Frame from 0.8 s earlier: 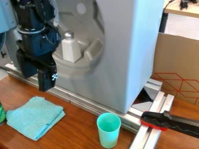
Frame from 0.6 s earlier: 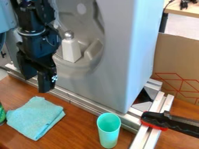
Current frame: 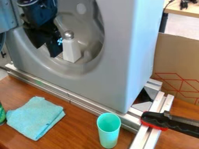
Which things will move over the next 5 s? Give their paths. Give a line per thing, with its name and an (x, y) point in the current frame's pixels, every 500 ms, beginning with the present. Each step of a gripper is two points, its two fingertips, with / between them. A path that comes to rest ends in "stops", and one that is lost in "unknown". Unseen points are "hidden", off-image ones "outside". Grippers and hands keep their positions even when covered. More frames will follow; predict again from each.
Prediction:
white salt shaker with silver cap: (71, 48) (71, 48) (71, 48) (72, 48) (63, 59) (52, 73) (52, 100) (68, 133) (77, 147) hidden hidden
black robot gripper: (38, 48)/(54, 57) (47, 39)/(63, 46) (53, 41)/(69, 47) (61, 45)/(76, 51) (53, 57)/(68, 63) (41, 70)/(55, 77) (40, 95)/(53, 103) (56, 126)/(70, 135) (66, 140)/(80, 148) outside outside

